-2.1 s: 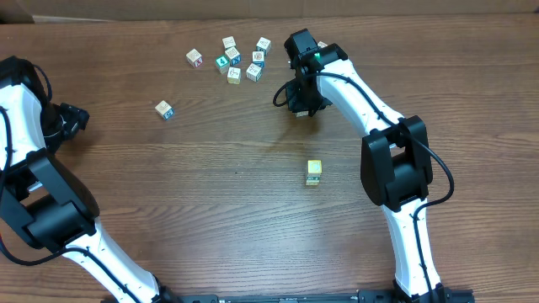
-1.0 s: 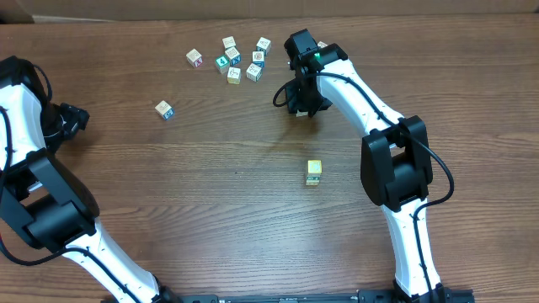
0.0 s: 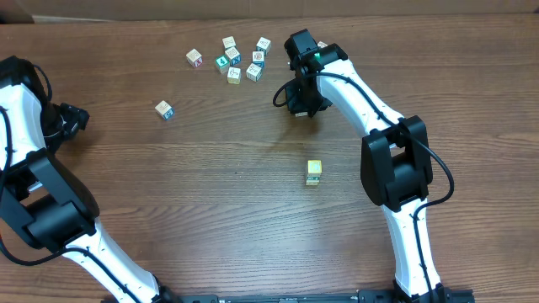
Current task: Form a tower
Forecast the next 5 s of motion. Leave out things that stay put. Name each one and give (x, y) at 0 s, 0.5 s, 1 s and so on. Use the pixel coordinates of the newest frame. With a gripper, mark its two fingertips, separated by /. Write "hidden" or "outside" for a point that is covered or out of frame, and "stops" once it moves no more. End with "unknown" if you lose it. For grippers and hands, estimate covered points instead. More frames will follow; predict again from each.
wooden letter block: (302, 109) (302, 109) (302, 109) (302, 109) (302, 111) (308, 104) (323, 100) (333, 119) (328, 126) (329, 130) (333, 133)
robot's right gripper: (294, 108)/(309, 106) (294, 107)/(309, 106) (292, 104)/(308, 103) (295, 106)/(306, 105) (297, 108)/(306, 107) (301, 106)/(310, 105) (321, 98)/(330, 99) (330, 115)/(339, 116) (326, 123)/(335, 124) (318, 126)/(327, 127) (333, 130)/(342, 131)

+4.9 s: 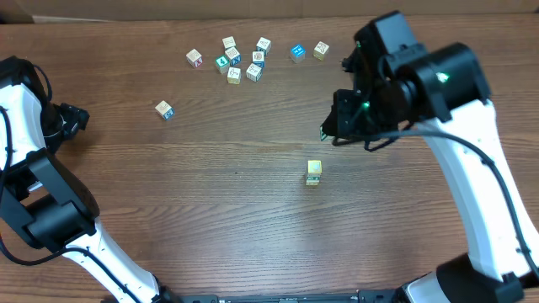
wooden letter block: (330, 132) (332, 130) (330, 127) (326, 137) (321, 150) (317, 150) (316, 153) (315, 157) stops
robot's right gripper: (331, 130)/(339, 131) (332, 128)/(341, 128) (331, 124)/(339, 124) (328, 129)/(337, 130) (320, 147)/(328, 148) (315, 144)/(324, 145) (316, 153)/(324, 153) (315, 156)/(323, 157) stops

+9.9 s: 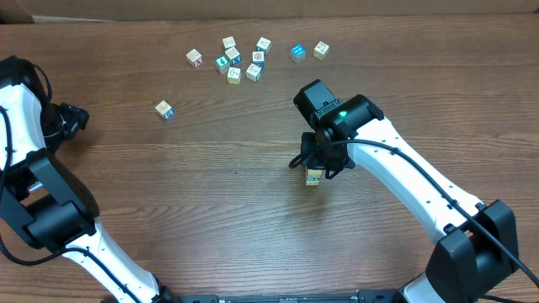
robot's right gripper: (314, 163)/(323, 163) (315, 163)/(323, 163) (315, 164)/(322, 164) (311, 164)/(326, 164) (310, 164)/(323, 164) (307, 164)/(326, 164) (296, 163)/(338, 164) (294, 161)/(336, 161) (293, 158)/(335, 159) (310, 134)/(351, 139) (364, 113)/(404, 129)

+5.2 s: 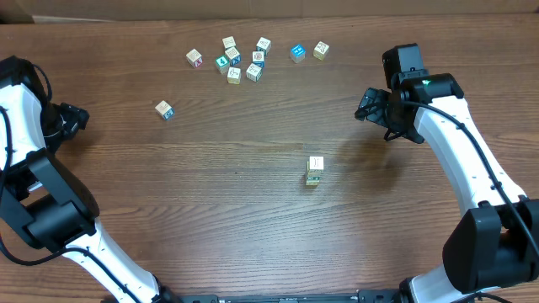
robot's left gripper: (58, 164)/(81, 131) (58, 164)/(81, 131) (58, 164)/(81, 131) (58, 164)/(81, 131) (58, 164)/(81, 131) (58, 164)/(81, 131) (58, 164)/(81, 131) (58, 164)/(81, 131) (55, 166)/(78, 132) (26, 149)/(48, 108) (15, 136)/(39, 91)

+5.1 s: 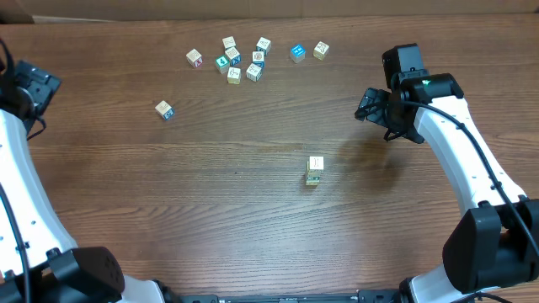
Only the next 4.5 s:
robot's left gripper: (20, 131)/(45, 87) (32, 128)/(60, 83) (45, 151)/(74, 108) (83, 217)/(111, 176) (111, 264)/(139, 224) (115, 270)/(143, 231) (115, 270)/(144, 231) (96, 213)/(119, 175) (87, 200)/(109, 163) (63, 173)/(86, 139)

